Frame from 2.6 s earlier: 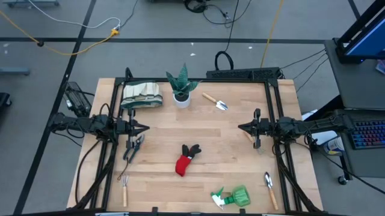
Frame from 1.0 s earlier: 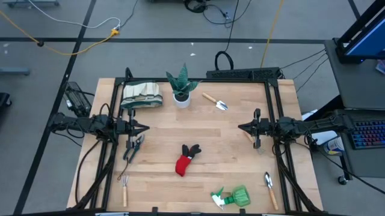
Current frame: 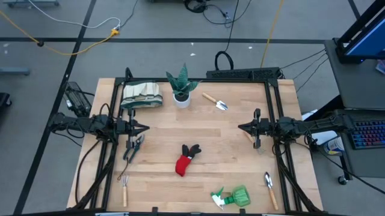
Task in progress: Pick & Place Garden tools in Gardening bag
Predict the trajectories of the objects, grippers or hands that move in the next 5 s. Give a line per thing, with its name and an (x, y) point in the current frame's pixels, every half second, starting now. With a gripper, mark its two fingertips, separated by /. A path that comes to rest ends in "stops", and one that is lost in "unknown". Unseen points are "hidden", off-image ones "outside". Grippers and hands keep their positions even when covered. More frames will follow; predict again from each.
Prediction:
robot's left gripper: (150, 128)/(149, 129) (150, 128)/(149, 129) (150, 128)/(149, 129) (149, 128)/(149, 128) (149, 127)/(149, 128) (149, 119)/(150, 120) (151, 122)/(152, 123) (154, 115)/(156, 121) (158, 115)/(161, 121) (156, 114)/(160, 119) (157, 108)/(161, 112)
robot's right gripper: (238, 127)/(238, 127) (238, 127)/(238, 127) (238, 127)/(238, 127) (238, 127)/(238, 127) (238, 126)/(238, 126) (242, 120)/(242, 120) (239, 122)/(240, 118) (239, 122)/(240, 116) (237, 123)/(238, 118) stops

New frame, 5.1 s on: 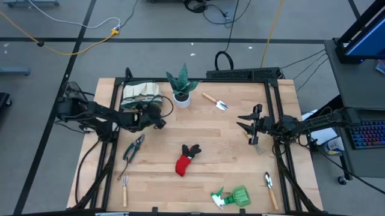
cream and green gardening bag: (142, 95) (142, 95) (143, 95) (144, 96) (144, 96) (144, 96) (143, 94) (142, 93) (143, 92) (146, 96) (152, 103)
robot's left gripper: (157, 107)/(161, 110) (156, 103)/(161, 107) (157, 103)/(157, 104) (160, 105)/(160, 105) (164, 109)/(164, 109) (161, 105)/(164, 109) (157, 100)/(161, 104) (154, 95)/(158, 98) (158, 98)/(158, 98) (163, 104)/(163, 104) (160, 113)/(160, 114)

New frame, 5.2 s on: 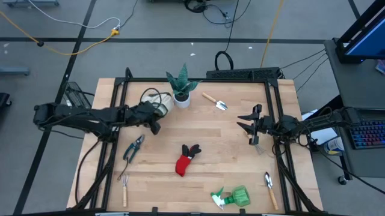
cream and green gardening bag: (155, 107) (162, 113) (168, 119) (171, 119) (173, 119) (175, 119) stops
robot's left gripper: (163, 116)/(163, 116) (172, 124)/(172, 124) (180, 127)/(180, 127) (185, 122)/(186, 124) (191, 121)/(192, 123) (191, 121)/(192, 123) (196, 117)/(196, 123) (196, 117)/(196, 123) (195, 116)/(195, 122) (191, 114)/(191, 121) (187, 118)/(187, 125)
robot's right gripper: (237, 123)/(237, 118) (237, 123)/(237, 118) (237, 123)/(237, 118) (236, 123)/(237, 119) (236, 124)/(237, 119) (236, 124)/(236, 119) (235, 127)/(236, 119) (235, 127)/(236, 119) (235, 132)/(235, 124) (230, 140)/(229, 132) (223, 161)/(219, 154)

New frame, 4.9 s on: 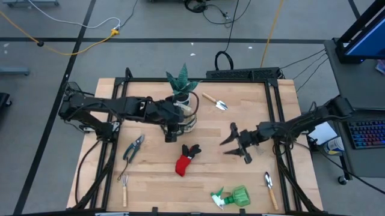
green spray bottle: (233, 197) (233, 197) (233, 197) (233, 197) (233, 197) (233, 196) (231, 194) (229, 193) (226, 190) (222, 182) (216, 170)
robot's right gripper: (223, 154)/(220, 146) (219, 176)/(214, 169) (223, 188)/(218, 182) (227, 190)/(221, 185) (226, 189)/(220, 185) (225, 191)/(218, 187) (222, 190)/(218, 187) (218, 186)/(217, 186) (217, 184)/(217, 184) (213, 171)/(213, 171) (208, 155)/(208, 155)

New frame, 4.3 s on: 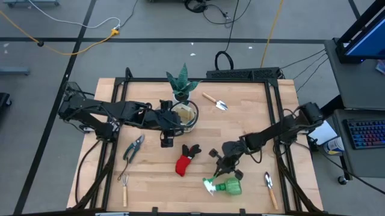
green spray bottle: (224, 187) (219, 175) (213, 163) (208, 151) (204, 147) (200, 141) (195, 131) (191, 118) (188, 113) stops
robot's left gripper: (182, 122)/(182, 129) (182, 122)/(182, 129) (181, 122)/(181, 129) (177, 124)/(178, 131) (175, 124)/(176, 131) (168, 121)/(169, 128) (165, 121)/(167, 128) (165, 123)/(166, 129) (165, 118)/(167, 124) stops
robot's right gripper: (215, 176)/(214, 176) (211, 163)/(210, 163) (206, 147)/(206, 147) (204, 140)/(204, 140) (200, 136)/(200, 136) (198, 130)/(198, 130) (196, 122)/(196, 122) (193, 107)/(193, 107) (189, 99)/(189, 98) (185, 102)/(186, 102) (186, 103)/(186, 103)

